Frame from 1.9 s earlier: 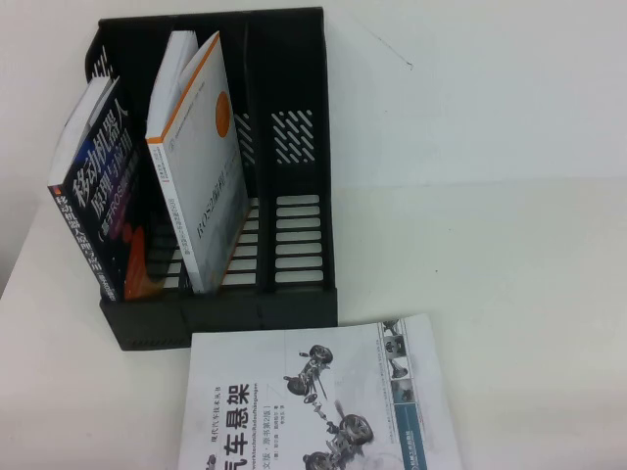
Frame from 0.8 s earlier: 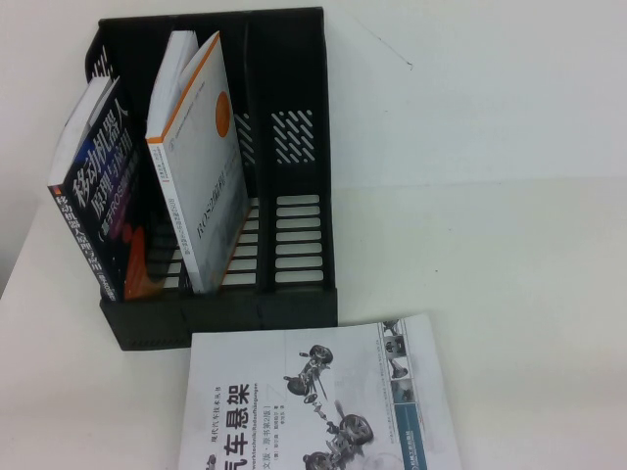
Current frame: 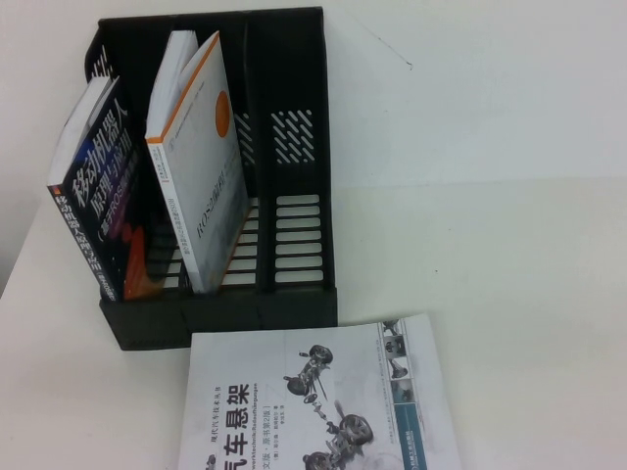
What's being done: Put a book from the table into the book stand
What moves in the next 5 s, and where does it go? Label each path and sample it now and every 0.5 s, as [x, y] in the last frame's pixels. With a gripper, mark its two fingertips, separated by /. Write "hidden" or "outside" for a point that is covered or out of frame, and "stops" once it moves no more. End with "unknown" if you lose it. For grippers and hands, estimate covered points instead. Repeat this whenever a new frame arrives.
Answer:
white book with car suspension picture: [312, 415] [312, 415] [312, 415] [312, 415] [303, 416] [294, 416] [280, 417] [263, 418] [258, 419] stops
left gripper: outside [39, 441]/[39, 448] [98, 397]/[98, 404] [132, 389]/[132, 397] [131, 389]/[131, 397] [131, 389]/[131, 397] [131, 391]/[131, 399] [104, 383]/[105, 391] [89, 383]/[90, 392] [114, 378]/[114, 389] [129, 376]/[113, 413]
right gripper: outside outside [495, 394]/[496, 404] [462, 403]/[464, 414] [449, 407]/[451, 418] [435, 410]/[438, 421] [417, 411]/[420, 421] [396, 406]/[399, 417] [411, 365]/[413, 375] [457, 370]/[459, 382] [437, 367]/[438, 379]

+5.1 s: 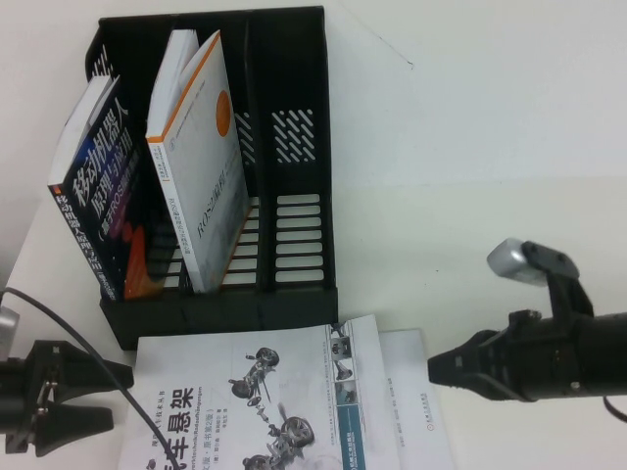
white book with car suspension picture: [258, 419] [252, 419] [239, 420] [232, 419] [224, 414] [209, 389] [197, 319] [178, 149] [214, 63] [201, 108] [179, 137]
left gripper: [132, 376]/[113, 420] [148, 389]/[128, 434] [168, 397]/[145, 446] [158, 411]/[154, 426] [151, 399]/[147, 413] [141, 370]/[138, 384] [140, 300]/[135, 316] [111, 132]/[104, 149] [163, 18]/[147, 35] [150, 67]/[131, 82] [140, 98]/[119, 112]
right gripper: [429, 364]/[430, 377] [404, 392]/[406, 403] [372, 406]/[374, 418] [364, 406]/[366, 418] [374, 371]/[376, 383] [406, 281]/[407, 295] [428, 242]/[428, 258] outside outside outside outside

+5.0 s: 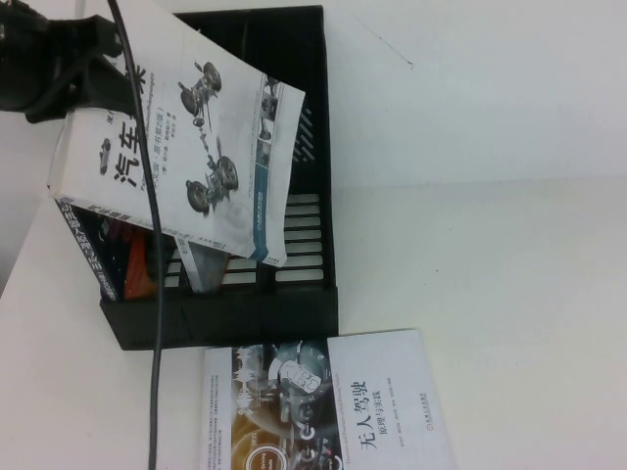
white book with car suspension picture: [179, 137] [209, 123] [212, 136] [239, 160] [269, 162] [297, 163] [313, 164] stops
left gripper: [140, 98]/[119, 112] [177, 84]/[154, 99] [187, 102]/[162, 115] [224, 133]/[199, 141] [260, 100]/[237, 108] [264, 69]/[225, 74] outside outside outside outside outside
right gripper: outside outside [623, 111]/[620, 123] [617, 118]/[612, 135] [591, 149]/[586, 167] [597, 164]/[593, 183] outside outside outside outside outside

